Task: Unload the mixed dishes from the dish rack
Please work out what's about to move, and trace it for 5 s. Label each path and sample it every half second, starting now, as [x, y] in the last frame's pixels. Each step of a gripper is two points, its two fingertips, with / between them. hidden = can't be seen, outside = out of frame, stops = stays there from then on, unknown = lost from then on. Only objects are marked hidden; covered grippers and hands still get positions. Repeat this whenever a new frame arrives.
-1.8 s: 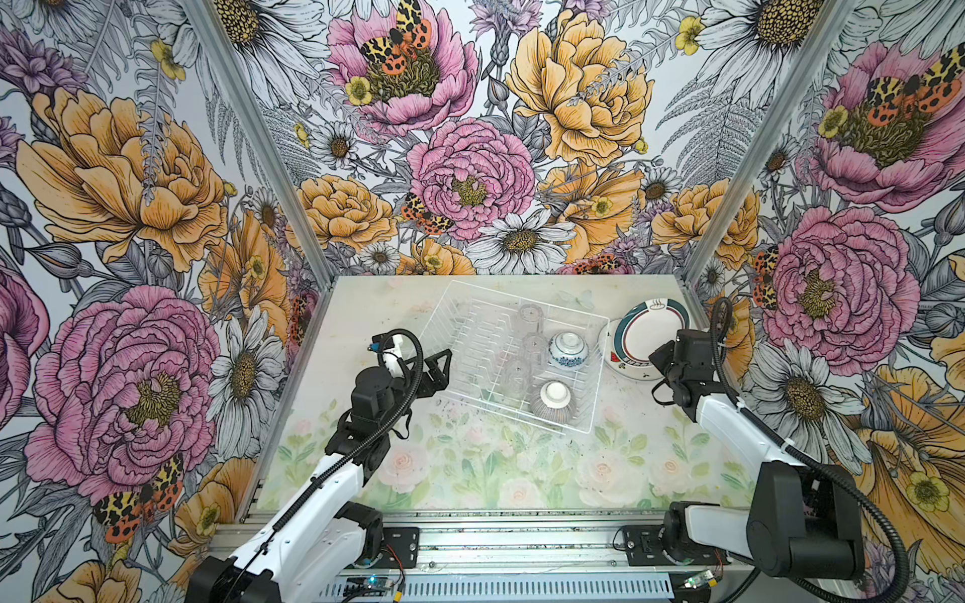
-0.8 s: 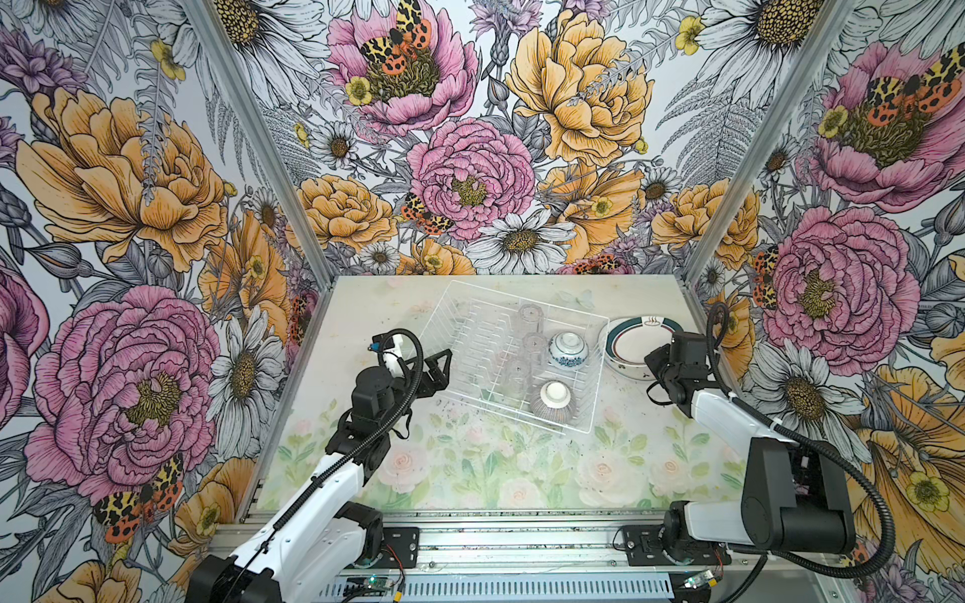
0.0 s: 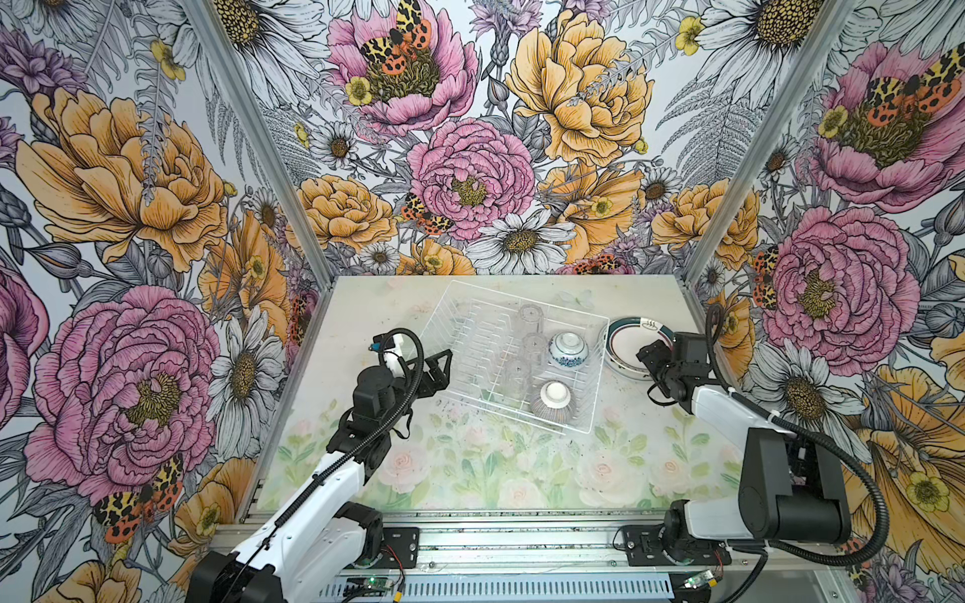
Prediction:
left gripper: [451, 351]/[448, 380] [454, 349]/[451, 378] [459, 346]/[455, 375] [464, 341]/[460, 370] [475, 339]/[469, 367] [491, 344]/[482, 370] [513, 356]/[500, 380] [529, 366]/[516, 389] stops
right gripper: [636, 356]/[653, 342] [633, 345]/[651, 330] [636, 341]/[654, 324] [629, 347]/[646, 329] [620, 347]/[636, 329] [619, 341]/[621, 321] [618, 340]/[609, 318] [617, 344]/[607, 322] stops

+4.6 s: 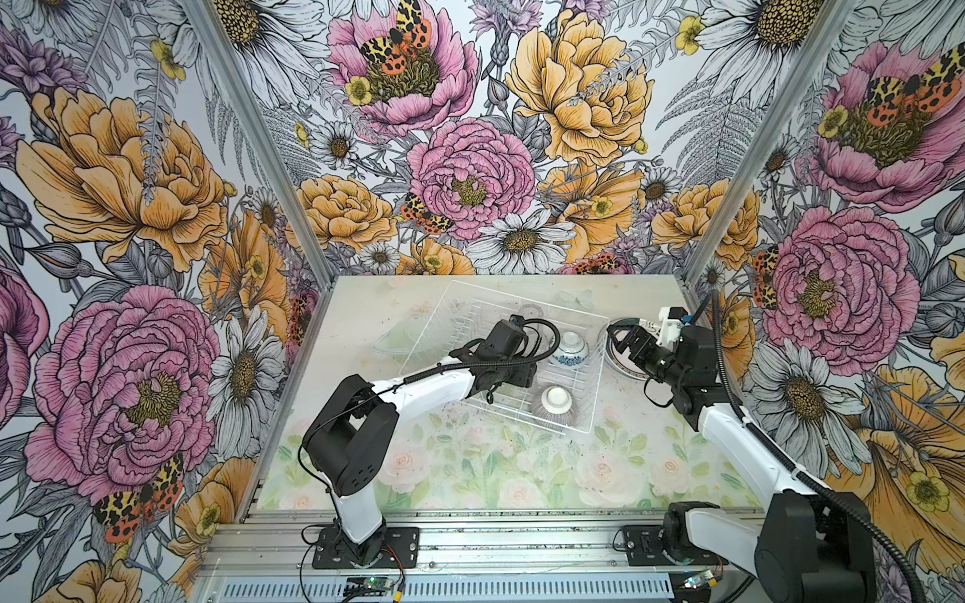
clear glass: [516, 378] [514, 375] [504, 359] [495, 333] [489, 323] [487, 318] [505, 318] [523, 318] [555, 317] [628, 309] [622, 284]
left gripper: [534, 368]/[522, 387] [528, 364]/[517, 385] [510, 347]/[501, 368] [499, 321]/[486, 345] [492, 312]/[478, 337] [485, 306]/[472, 333] [481, 318]/[469, 348] [476, 330]/[466, 362] [474, 343]/[465, 378] [481, 357]/[472, 393] [480, 358]/[473, 393]
right gripper: [618, 350]/[609, 327] [612, 351]/[602, 329] [592, 352]/[578, 330] [549, 354]/[531, 328] [530, 352]/[508, 325] [517, 353]/[493, 327] [529, 352]/[511, 324] [541, 351]/[529, 322] [563, 347]/[559, 319] [612, 328]/[622, 309] [611, 291]/[621, 273]

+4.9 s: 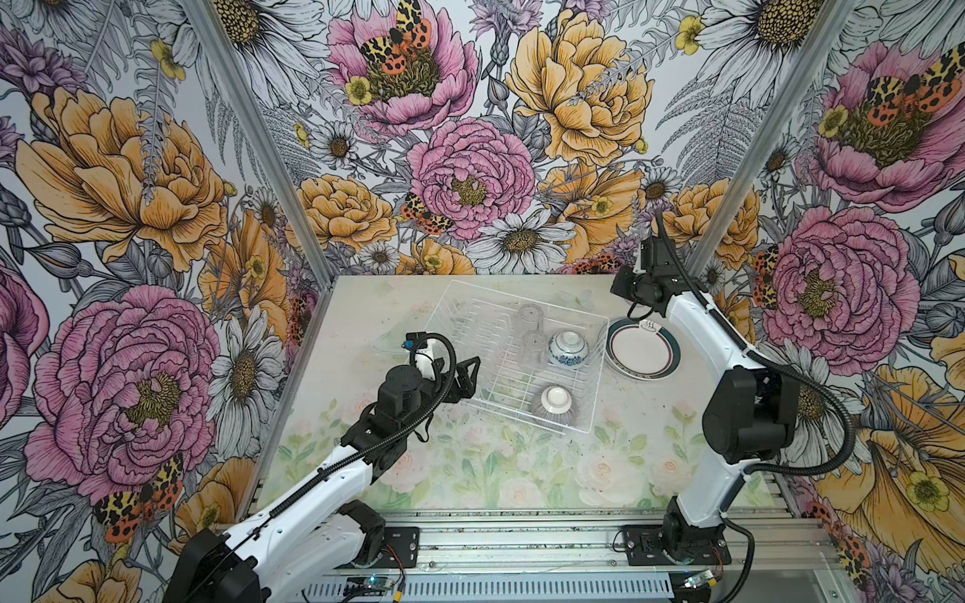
clear glass: [624, 283] [616, 286] [607, 292] [591, 301] stops
left gripper: [480, 357]/[472, 393] [481, 359]/[475, 393] [480, 359]/[475, 393] [480, 359]/[475, 393] [480, 359]/[475, 393] [480, 359]/[475, 393] [479, 359]/[474, 393] [479, 359]/[475, 392] [482, 355]/[478, 387] [489, 347]/[484, 379] [495, 345]/[489, 376]
right gripper: [612, 291]/[623, 273] [605, 292]/[614, 274] [596, 296]/[603, 279] [577, 306]/[583, 285] [577, 309]/[582, 287] [576, 311]/[579, 287] [574, 310]/[577, 286] [573, 309]/[576, 285] [581, 314]/[585, 291] [593, 337]/[598, 314] [587, 357]/[591, 333]

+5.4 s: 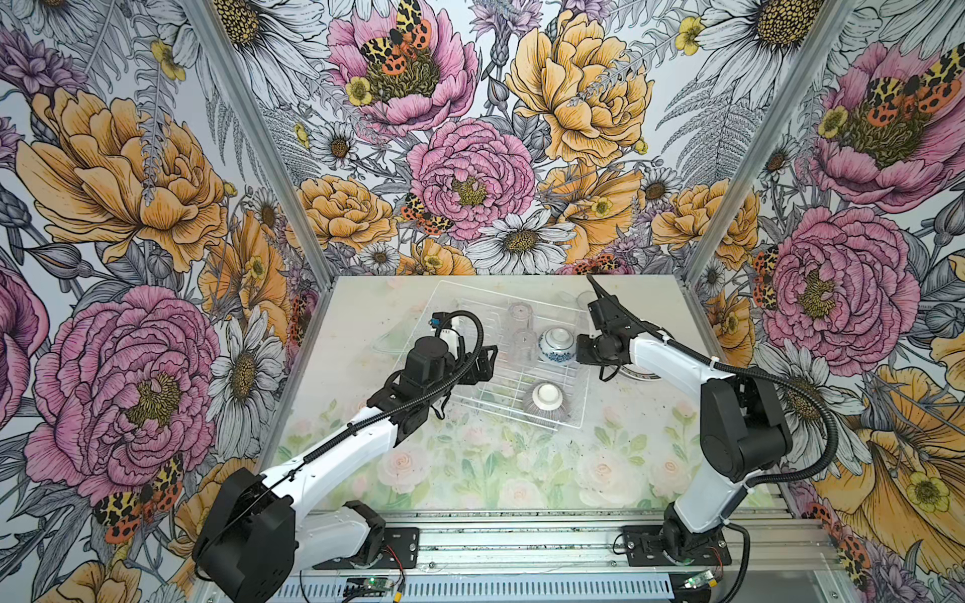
clear glass: [523, 348] [496, 348] [496, 348] hidden hidden [493, 347] [482, 324] [488, 323] [488, 319] [489, 316] [499, 315]
clear glass: [519, 318] [487, 320] [487, 320] [487, 320] hidden [487, 320] stops
white wire dish rack: [502, 353] [475, 356] stops
blue and white patterned bowl: [558, 344] [529, 339] stops
left gripper: [496, 347]/[492, 377] [493, 347]/[488, 377] [502, 335]/[499, 360] [512, 337]/[509, 361] [512, 338]/[509, 360] [506, 338]/[501, 359] [486, 315]/[479, 336] [491, 315]/[478, 338] stops
right gripper: [577, 360]/[581, 336] [552, 354]/[549, 330] [558, 347]/[550, 324] [574, 373]/[562, 350] [574, 387]/[562, 363] [570, 387]/[556, 362] [550, 387]/[531, 360] [516, 370]/[495, 345] [507, 360]/[484, 334] [502, 356]/[480, 331] [511, 348]/[494, 324]

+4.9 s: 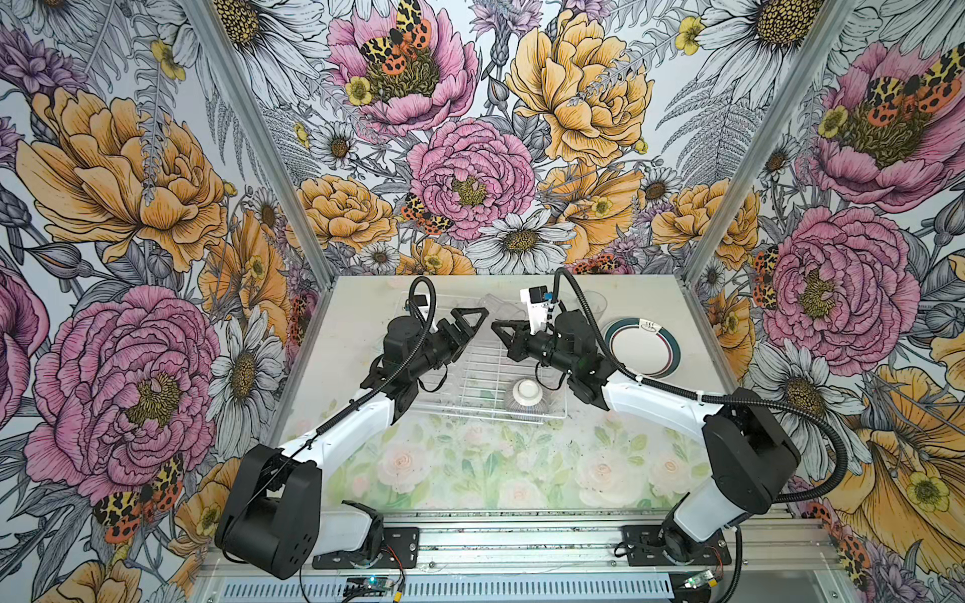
clear glass: [496, 314] [512, 319] [564, 328] [590, 331] [590, 332] [586, 333] stops
left gripper: [487, 309]/[470, 336] [484, 316]/[470, 342] [479, 333]/[470, 361] [474, 349]/[468, 378] [472, 353]/[467, 383] [472, 353]/[467, 383] [472, 353]/[467, 383] [471, 354]/[466, 384] [482, 327]/[478, 355] [502, 315]/[500, 341] [505, 314]/[504, 338]
right gripper: [510, 347]/[492, 323] [518, 354]/[504, 331] [559, 357]/[559, 330] [581, 350]/[586, 324] [580, 345]/[584, 320] [574, 343]/[576, 317] [568, 342]/[568, 318] [567, 329]/[568, 305] [573, 357]/[562, 334] [576, 378]/[562, 351] [575, 387]/[560, 359]

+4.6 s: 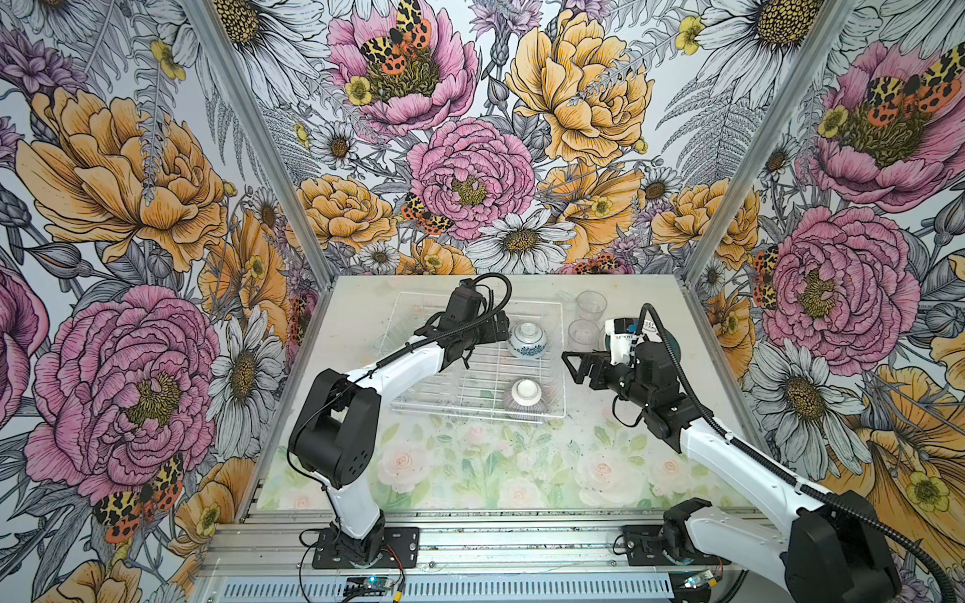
clear glass: [485, 320] hidden hidden hidden [483, 314] [489, 318] [489, 317] [492, 316] [535, 324] [596, 345] [590, 370]
left gripper: [507, 314]/[505, 339] [505, 314]/[504, 338] [503, 311]/[500, 333] [497, 309]/[494, 331] [485, 300]/[479, 323] [491, 307]/[478, 331] [488, 306]/[473, 332] [484, 304]/[469, 332] [485, 317]/[473, 345] [490, 339]/[484, 370] [492, 345]/[485, 375]
right gripper: [576, 381]/[562, 353] [574, 389]/[559, 360] [576, 391]/[562, 361] [574, 393]/[559, 363] [558, 393]/[540, 365] [527, 371]/[504, 344] [513, 363]/[489, 336] [507, 356]/[485, 331] [538, 353]/[530, 330] [586, 364]/[590, 338] [579, 382]/[580, 356]

